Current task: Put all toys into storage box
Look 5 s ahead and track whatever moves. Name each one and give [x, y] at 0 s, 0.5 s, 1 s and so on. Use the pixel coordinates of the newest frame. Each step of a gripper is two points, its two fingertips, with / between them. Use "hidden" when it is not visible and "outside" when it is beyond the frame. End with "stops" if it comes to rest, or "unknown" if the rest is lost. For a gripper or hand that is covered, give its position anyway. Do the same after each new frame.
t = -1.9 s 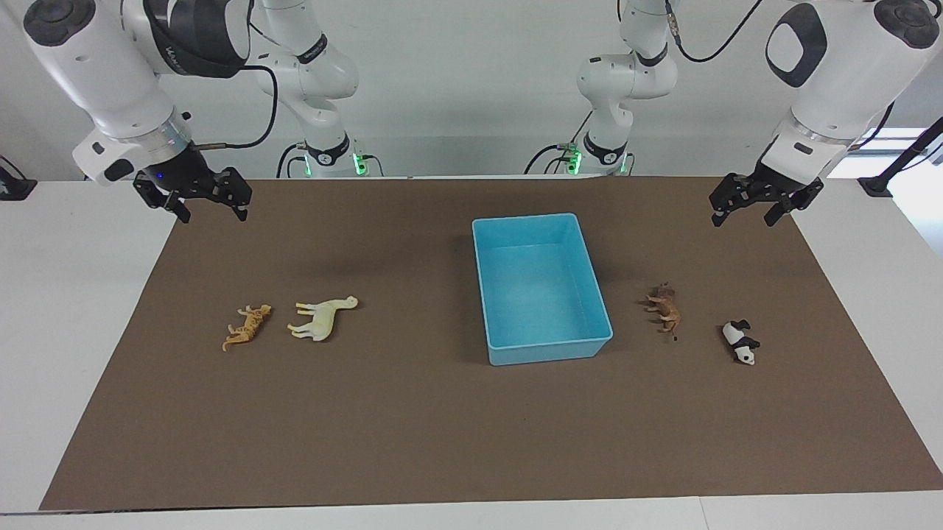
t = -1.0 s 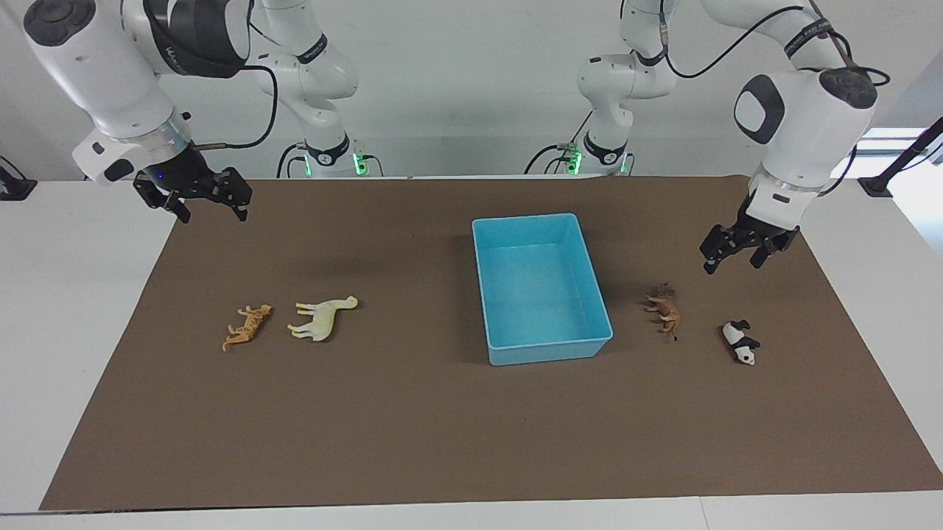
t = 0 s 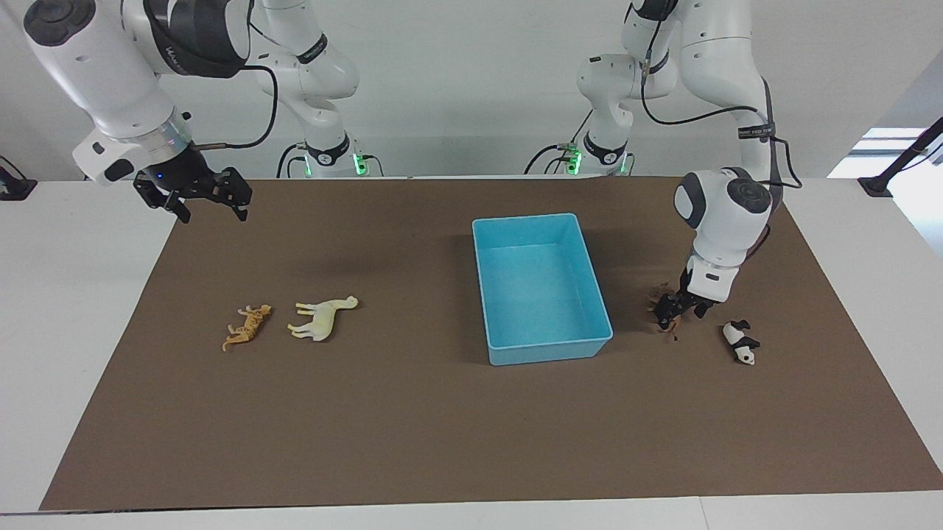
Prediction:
brown toy lion: [666, 309] [666, 309] [666, 303] [601, 290] [516, 300] stops
orange toy tiger: [248, 324] [248, 324] [248, 324] [248, 324] [248, 324] [248, 324] [248, 324] [248, 324] [238, 324] [254, 307] [394, 271]
toy panda: [740, 342] [740, 342] [740, 342] [740, 342] [740, 342] [740, 342] [740, 342] [740, 342] [744, 343] [735, 329] [720, 318]
robot's left gripper: [665, 327]/[698, 317] [658, 330]/[681, 322] [668, 327]/[679, 322] [576, 299]/[586, 292] [571, 306]/[600, 284] [711, 312]/[750, 304] [722, 333]/[762, 330] [720, 336]/[756, 331] [727, 339]/[743, 336] [717, 326]/[733, 322] [700, 310]/[716, 306]
robot's right gripper: [188, 219]/[241, 217] [188, 219]/[241, 217] [188, 219]/[241, 217] [181, 229]/[235, 228] [198, 291]/[245, 292] [224, 304]/[263, 315] [229, 306]/[264, 320] [230, 311]/[263, 325] [242, 321]/[254, 324] [244, 302]/[256, 305] [400, 269]/[412, 273]

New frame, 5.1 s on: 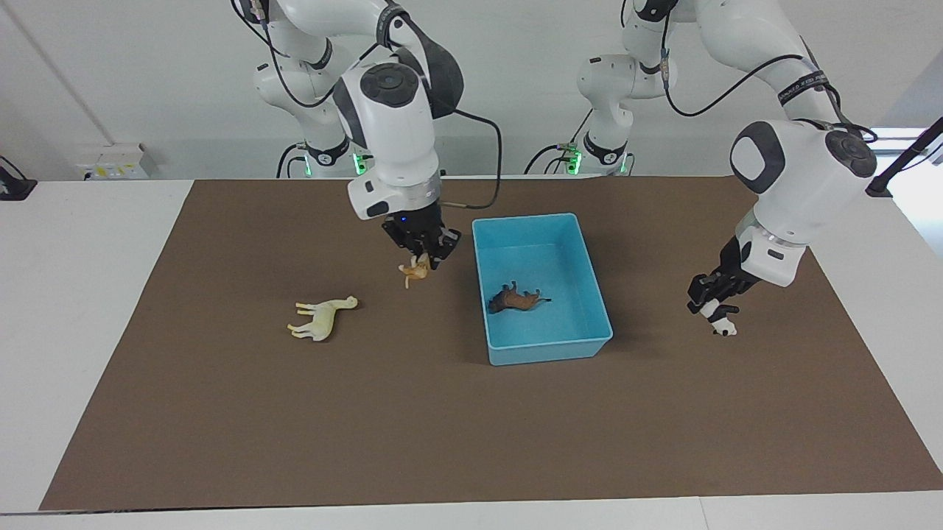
orange toy tiger: [418, 265] [482, 254] [506, 284] [518, 273] [521, 271] stops
toy panda: [718, 317] [694, 311] [646, 304] [573, 294] [532, 301] stops
cream toy llama: [321, 318] [321, 318] [321, 318] [321, 318] [321, 318] [321, 318] [321, 318] [321, 318] [364, 299] [485, 249] [523, 274]
robot's left gripper: [695, 310]/[711, 305] [668, 305]/[684, 300] [643, 300]/[658, 295] [552, 288]/[568, 283] [530, 281]/[566, 271] [610, 257]/[650, 245] [677, 219]/[721, 213] [694, 209]/[740, 208] [687, 199]/[734, 199] [690, 203]/[738, 204] [695, 205]/[742, 206]
robot's right gripper: [420, 264]/[432, 267] [498, 245]/[511, 247] [466, 238]/[507, 248] [327, 294]/[374, 298] [295, 321]/[339, 313] [295, 318]/[338, 311] [295, 318]/[336, 314] [301, 324]/[338, 321] [326, 309]/[345, 309] [473, 255]/[491, 257] [518, 238]/[550, 240]

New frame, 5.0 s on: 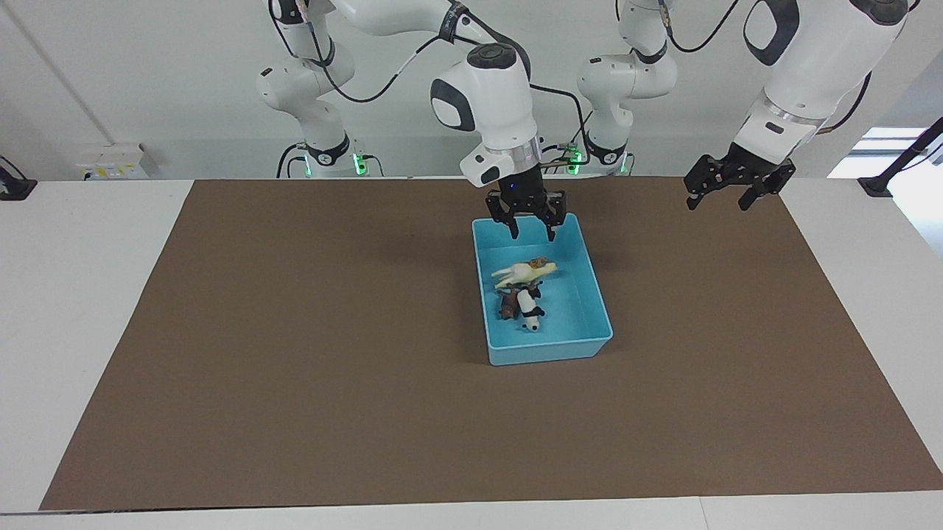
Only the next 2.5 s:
toy panda: [529, 308] [526, 325] stops
cream toy llama: [523, 274] [510, 261] stops
robot's right gripper: [517, 238]/[550, 240] [445, 251]/[490, 256] [301, 261]/[353, 254] [213, 251]/[264, 248] [195, 246]/[247, 246] [197, 237]/[249, 237]

